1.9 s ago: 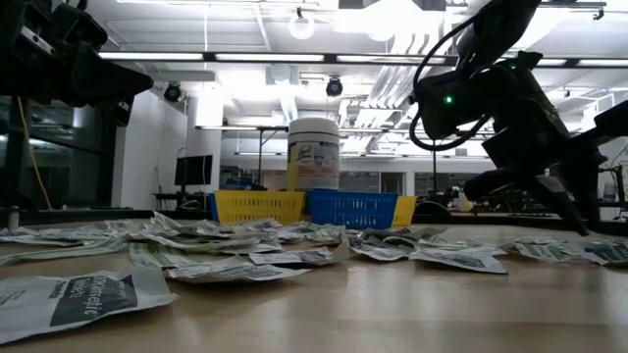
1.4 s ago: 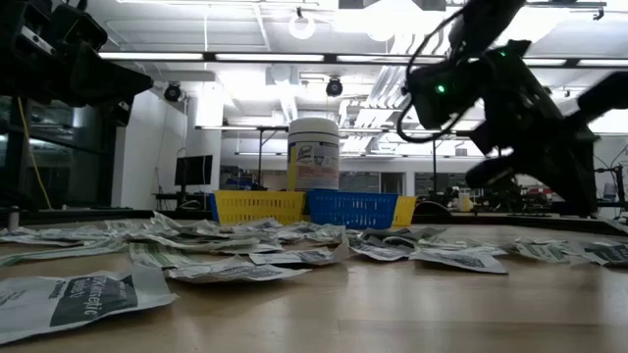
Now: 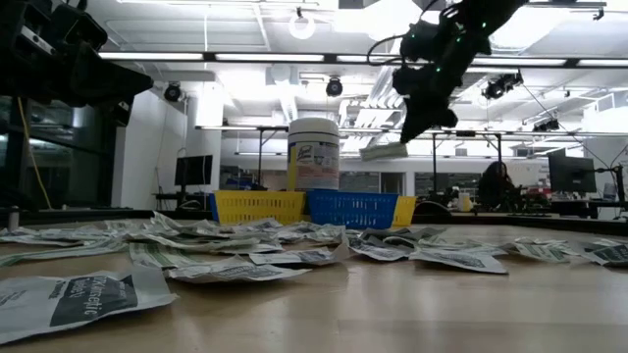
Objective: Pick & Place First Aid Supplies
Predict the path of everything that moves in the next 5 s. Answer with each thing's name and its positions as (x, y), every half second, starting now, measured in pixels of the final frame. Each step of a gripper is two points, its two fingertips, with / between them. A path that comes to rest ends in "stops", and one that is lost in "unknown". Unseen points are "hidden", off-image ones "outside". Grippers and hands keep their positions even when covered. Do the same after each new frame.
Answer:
green and white bandage packet: (384, 152) (328, 156) (278, 171) hidden hidden hidden hidden hidden hidden hidden hidden
antiseptic towelette packet: (606, 253) (606, 253) (606, 253) (606, 253) (606, 253) (606, 253) (606, 253) (606, 253) (603, 252) (594, 251) (583, 250)
green and white bandage packet: (539, 251) (539, 251) (539, 251) (539, 251) (539, 251) (539, 251) (539, 251) (539, 251) (539, 251) (530, 251) (518, 250)
robot's right gripper: (401, 142)/(401, 142) (348, 120)/(348, 120) (297, 161)/(297, 161) (295, 173)/(297, 174) (309, 147)/(318, 155) (423, 155)/(432, 164) (554, 183)/(563, 198) (624, 195)/(596, 209) (612, 247)/(577, 248) (583, 247)/(549, 243) (565, 275)/(531, 266)

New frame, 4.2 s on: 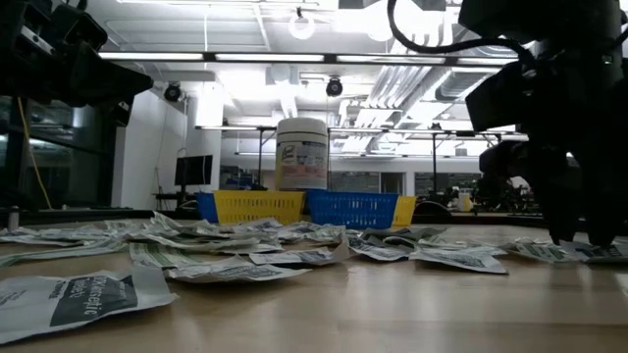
antiseptic towelette packet: (601, 252) (590, 251) (579, 250) (559, 248) (483, 148) (426, 160) (370, 172) hidden hidden hidden hidden
green and white bandage packet: (539, 251) (525, 251) (514, 249) (496, 247) stops
robot's right gripper: (603, 247)/(568, 247) (572, 258)/(538, 251) (560, 274)/(536, 268) (537, 251)/(537, 251) (470, 151)/(470, 151) (405, 151)/(405, 151) (373, 176)/(373, 176) (360, 178)/(368, 182) (391, 175)/(404, 184) (467, 171)/(478, 183) (513, 194)/(534, 202)

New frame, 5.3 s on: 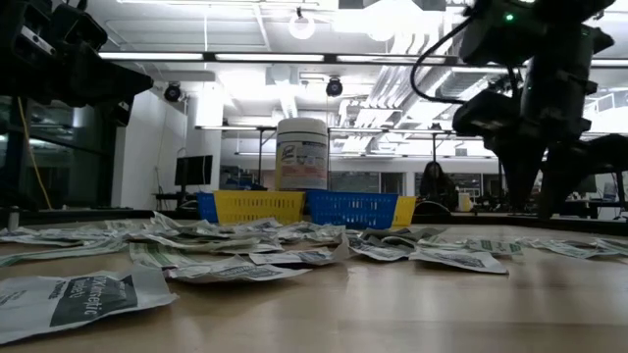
green and white bandage packet: (553, 244) (553, 244) (553, 244) (547, 239) (534, 230) (522, 220) (482, 185) (417, 126) (374, 84) (332, 64) (297, 58)
robot's left gripper: (148, 85)/(147, 85) (148, 85)/(147, 84) (148, 85)/(147, 84) (148, 85)/(147, 85) (148, 85)/(147, 84) (148, 85)/(147, 84) (160, 72)/(159, 71) (163, 69)/(162, 68) (174, 65)/(173, 59) (230, 56)/(232, 35) (260, 62)/(266, 46)
robot's right gripper: (519, 212)/(542, 219) (584, 210)/(610, 209) (586, 230)/(614, 230) (590, 254)/(618, 255) (605, 259)/(609, 260) (568, 238)/(568, 238) (472, 177)/(472, 177) (413, 124)/(413, 124) (385, 90)/(385, 90) (347, 70)/(347, 70) (297, 70)/(297, 70)

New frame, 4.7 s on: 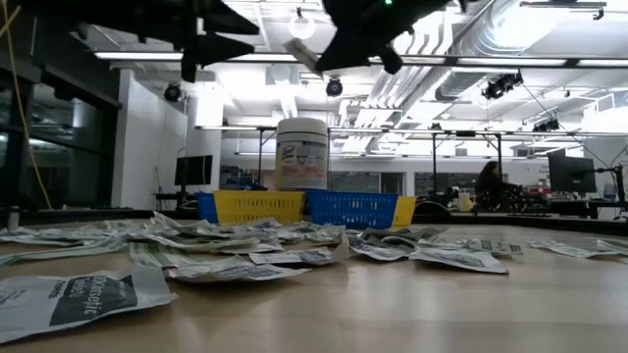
green and white bandage packet: (304, 57) (292, 59) (279, 61) (264, 75) (248, 131) (253, 159) hidden hidden hidden hidden hidden
robot's left gripper: (256, 50)/(261, 33) (263, 57)/(268, 40) (264, 57)/(264, 55) (260, 68)/(260, 68) (238, 126)/(238, 126) (248, 161)/(248, 161) (247, 165)/(257, 155) (211, 150)/(220, 143) (156, 164)/(164, 158) (119, 175)/(127, 172) (97, 193)/(106, 192)
robot's right gripper: (317, 68)/(318, 68) (288, 73)/(288, 73) (286, 73)/(286, 73) (287, 72)/(292, 75) (332, 73)/(348, 82) (350, 90)/(366, 96) (354, 94)/(371, 100) (369, 105)/(385, 109) (412, 94)/(426, 95) (444, 106)/(459, 109) (445, 111)/(459, 117)

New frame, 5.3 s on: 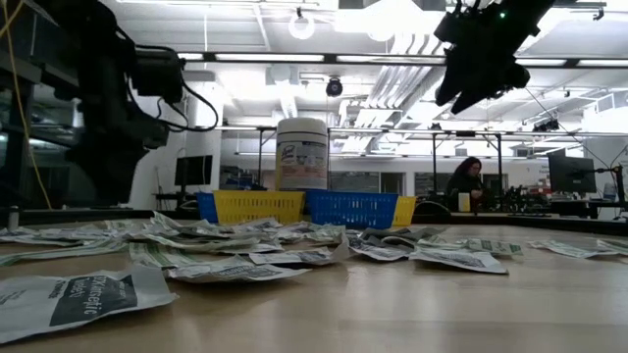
small white wipe packet: (140, 227) (140, 227) (139, 227) (154, 214) (193, 171) (240, 115) (277, 80) (283, 72) stops
robot's left gripper: (116, 203)/(126, 201) (127, 224)/(139, 224) (113, 239)/(120, 241) (127, 229)/(128, 229) (199, 158)/(199, 158) (234, 123)/(234, 123) (273, 90)/(273, 90) (278, 78)/(278, 78) (281, 74)/(281, 74) stops
robot's right gripper: (438, 106)/(452, 112) (437, 105)/(450, 110) (434, 103)/(447, 109) (431, 100)/(442, 107) (438, 69)/(449, 83) (438, 62)/(447, 77) (368, 41)/(378, 56) (319, 40)/(332, 56) (298, 44)/(312, 58) (291, 53)/(305, 64) (294, 62)/(298, 66)

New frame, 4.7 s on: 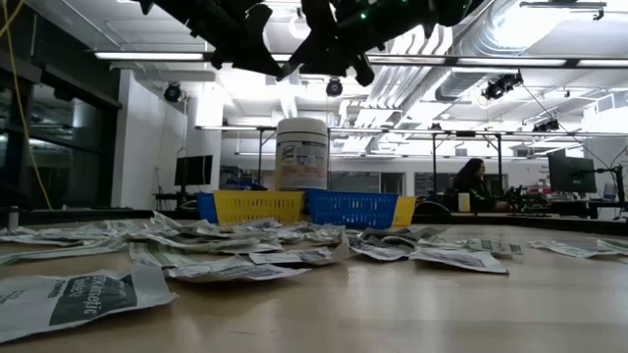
small white wipe packet: (286, 69) (287, 70) (292, 69) (326, 110) (375, 154) (388, 176) hidden hidden hidden hidden hidden
robot's left gripper: (281, 74)/(281, 74) (281, 74)/(281, 74) (281, 75)/(282, 75) (256, 82)/(263, 81) (237, 118)/(243, 117) (235, 127)/(240, 126) (238, 124)/(244, 122) (238, 117)/(243, 114) (234, 112)/(239, 108) (236, 108)/(241, 104) (238, 107)/(241, 102)
robot's right gripper: (292, 60)/(300, 68) (296, 62)/(296, 62) (300, 63)/(300, 63) (337, 107)/(337, 107) (381, 146)/(381, 146) (392, 170)/(392, 170) (388, 175)/(391, 177) (387, 153)/(398, 160) (430, 131)/(441, 138) (517, 128)/(536, 135) (580, 165)/(620, 164)

